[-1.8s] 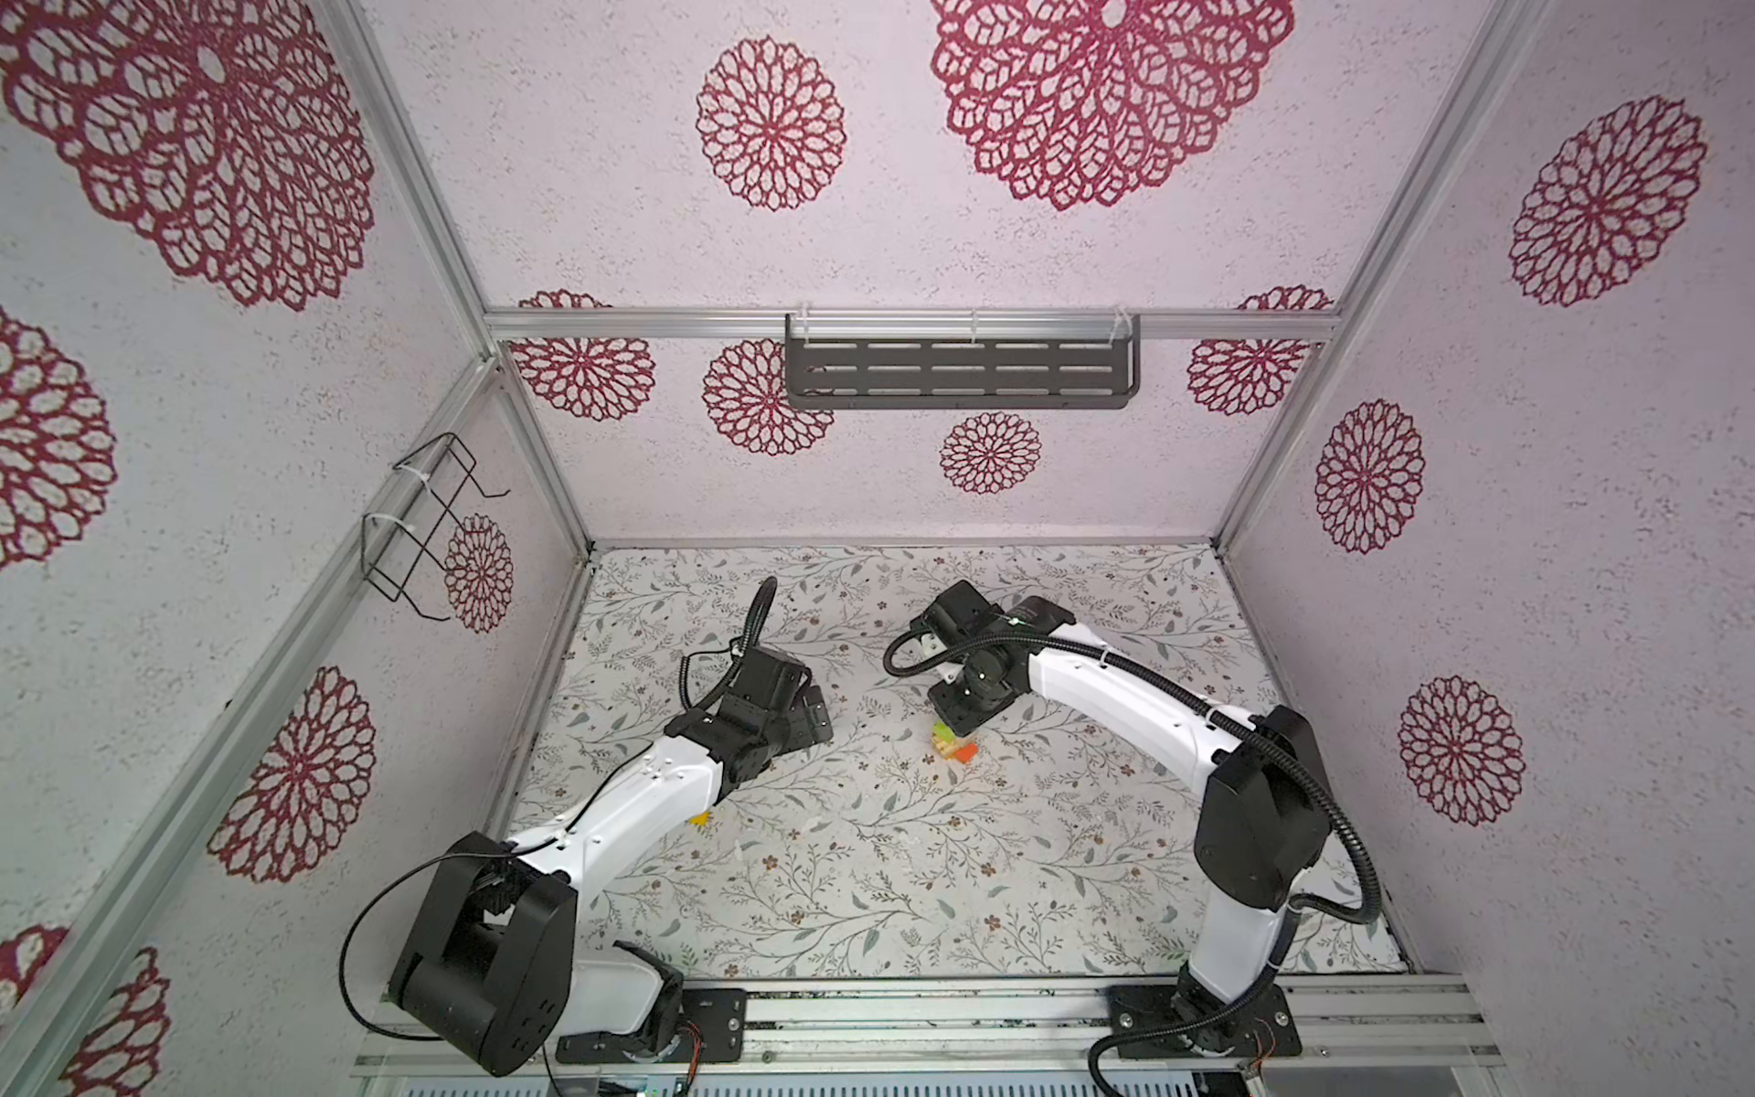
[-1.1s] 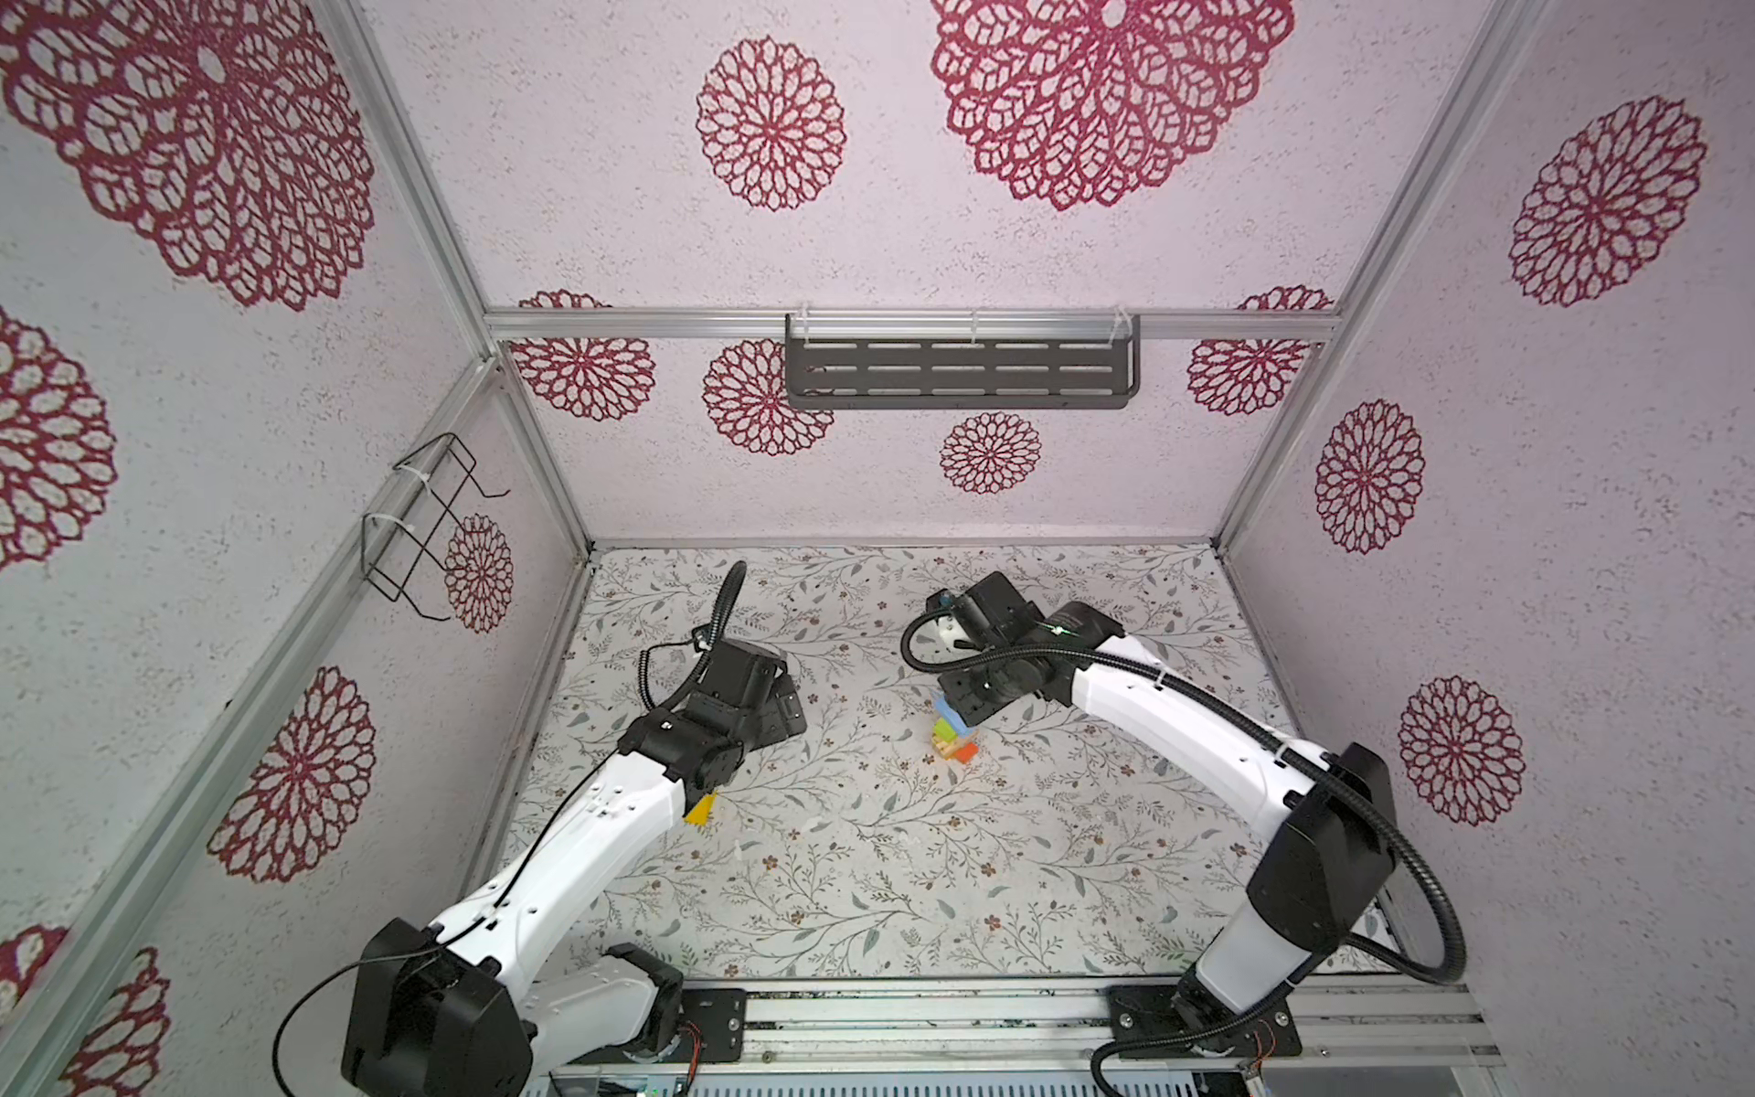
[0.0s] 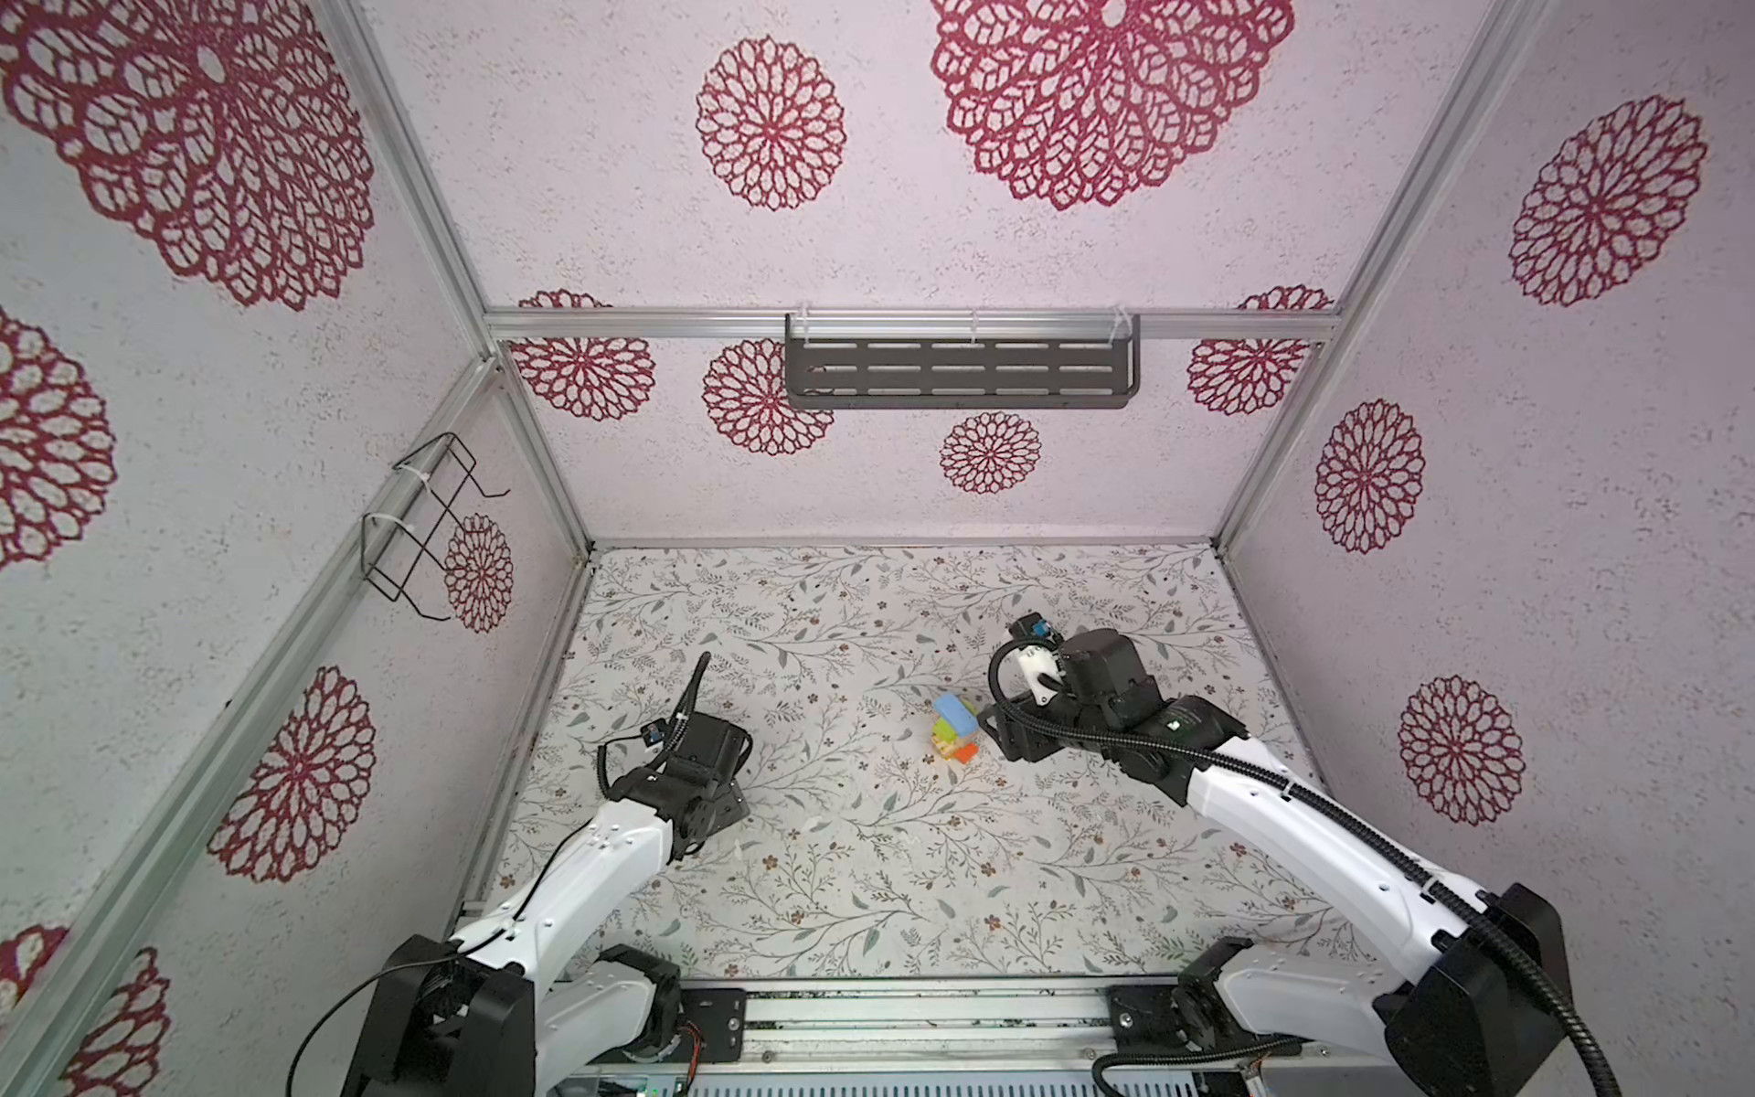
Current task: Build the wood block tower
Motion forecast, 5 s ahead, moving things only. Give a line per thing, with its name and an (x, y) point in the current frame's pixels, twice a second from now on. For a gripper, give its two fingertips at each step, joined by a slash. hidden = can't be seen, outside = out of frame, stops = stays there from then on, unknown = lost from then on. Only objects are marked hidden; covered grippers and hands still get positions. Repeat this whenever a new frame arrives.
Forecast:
yellow block: hidden hidden (702, 809) (702, 809) (748, 783) (820, 751) stops
robot's left gripper: (670, 829)/(723, 800) (684, 828)/(728, 805) (676, 824)/(718, 799) (680, 816)/(707, 797) (723, 789)/(743, 777) (804, 751)/(825, 741) (790, 747)/(840, 722) (699, 754)/(761, 710) (667, 807)/(724, 759) stops
robot's right gripper: (980, 720)/(1022, 702) (982, 716)/(1024, 699) (983, 720)/(1025, 703) (984, 721)/(1026, 705) (987, 721)/(1029, 705) (1000, 728)/(1044, 712) (1010, 727)/(1055, 711) (929, 699)/(968, 684) (826, 703)/(859, 690) (813, 734)/(845, 722) (800, 741)/(835, 729)

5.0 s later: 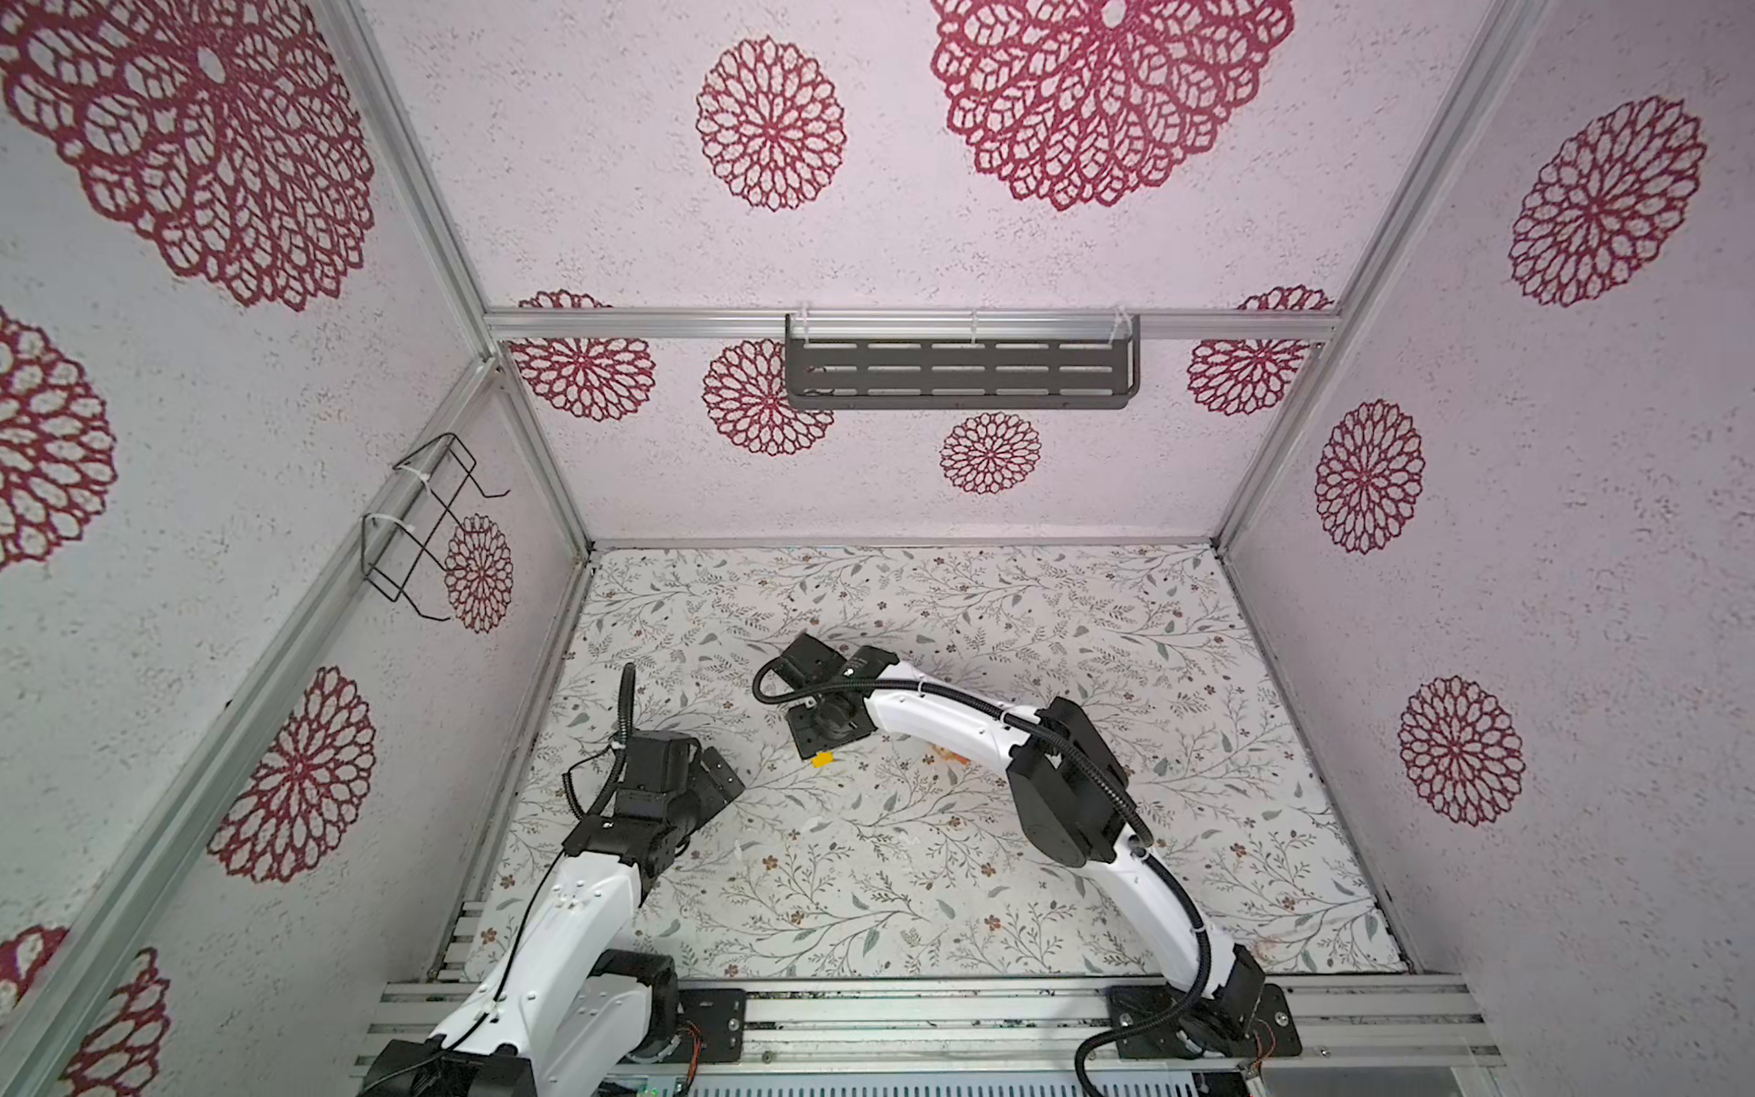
robot's left gripper: (674, 816)/(729, 770) (675, 816)/(729, 769) (698, 797)/(755, 758) (740, 744)/(803, 716) (770, 725)/(835, 706) (775, 730)/(840, 712) stops
robot's right gripper: (800, 741)/(835, 729) (807, 744)/(827, 737) (815, 735)/(833, 726) (890, 693)/(908, 680) (943, 718)/(960, 704) stops

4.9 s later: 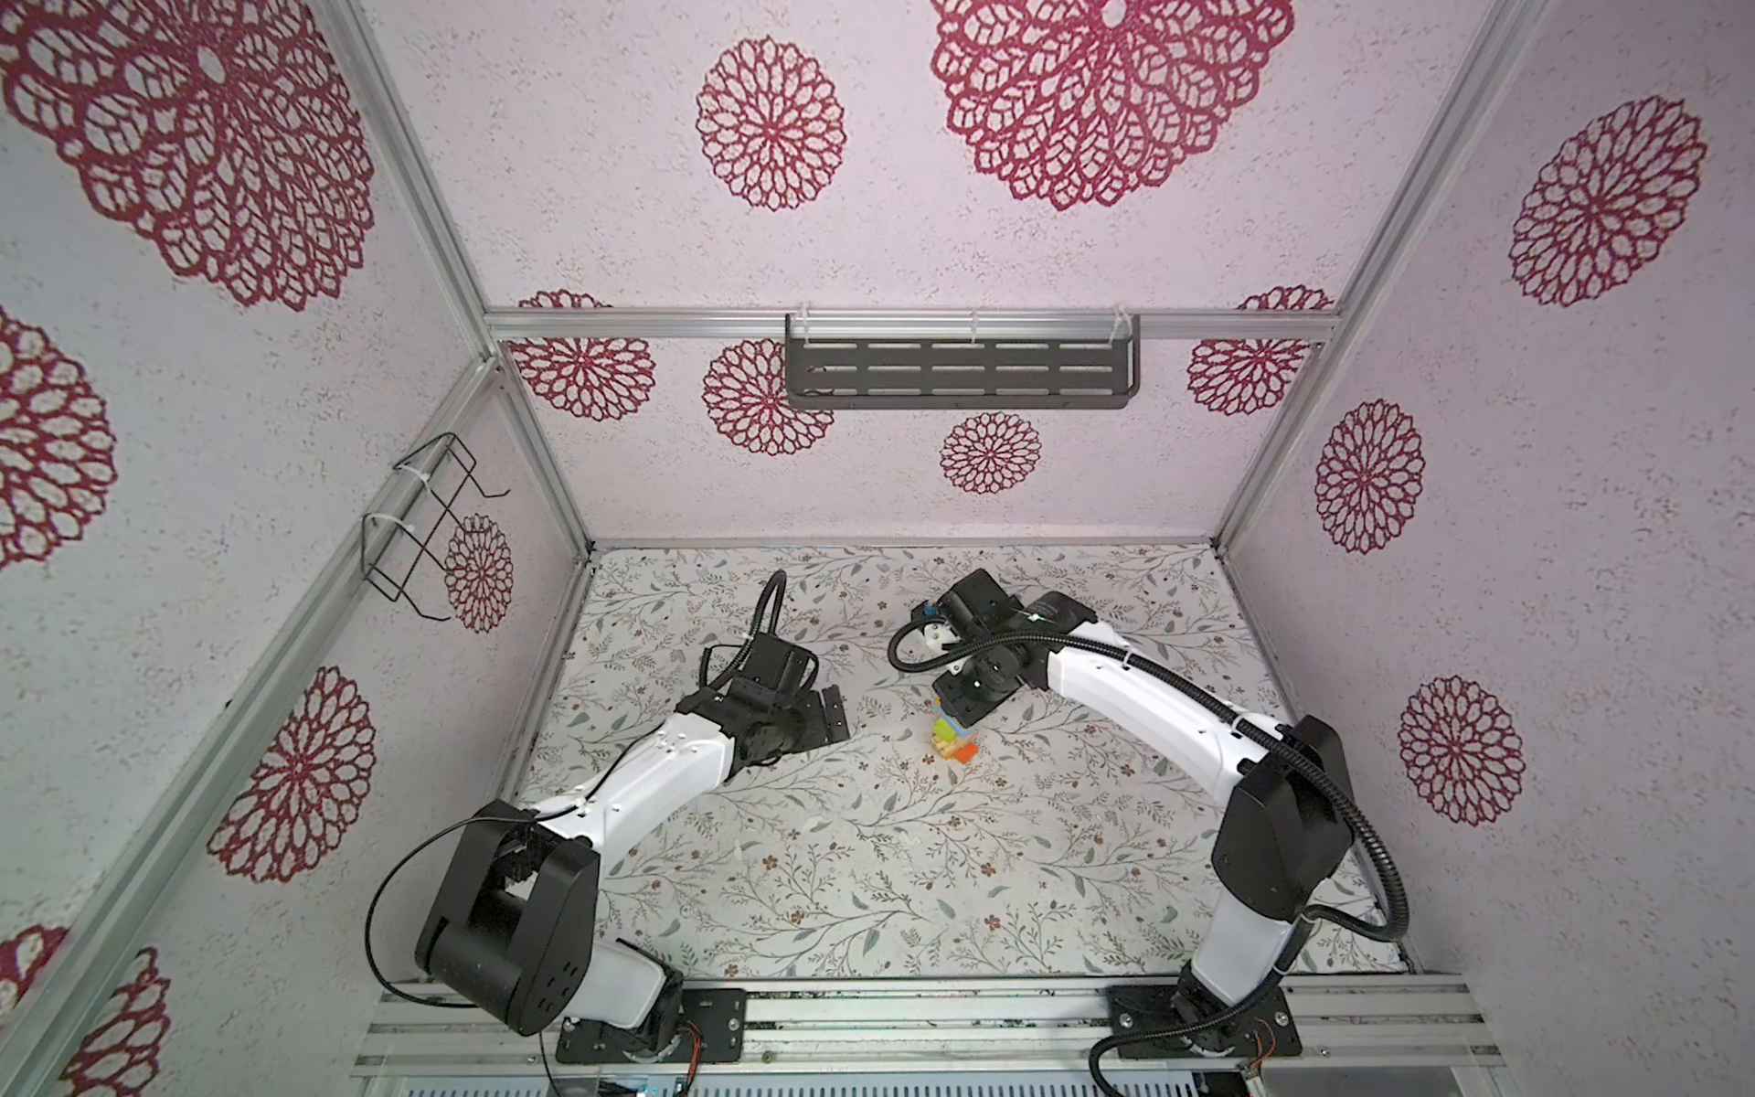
robot's left gripper: (781, 737)/(845, 719) (781, 737)/(845, 720) (781, 737)/(845, 720) (758, 710)/(826, 691) (673, 703)/(750, 677) (588, 735)/(667, 703) (593, 717)/(663, 696) (603, 692)/(671, 673) stops
robot's right gripper: (948, 708)/(965, 695) (947, 709)/(965, 695) (946, 710)/(967, 694) (958, 672)/(987, 653) (1039, 699)/(1114, 678) (1092, 727)/(1172, 725) (1134, 738)/(1211, 744) (1145, 705)/(1221, 719) (1152, 676)/(1224, 690) (1137, 689)/(1207, 700) (1136, 689)/(1207, 700)

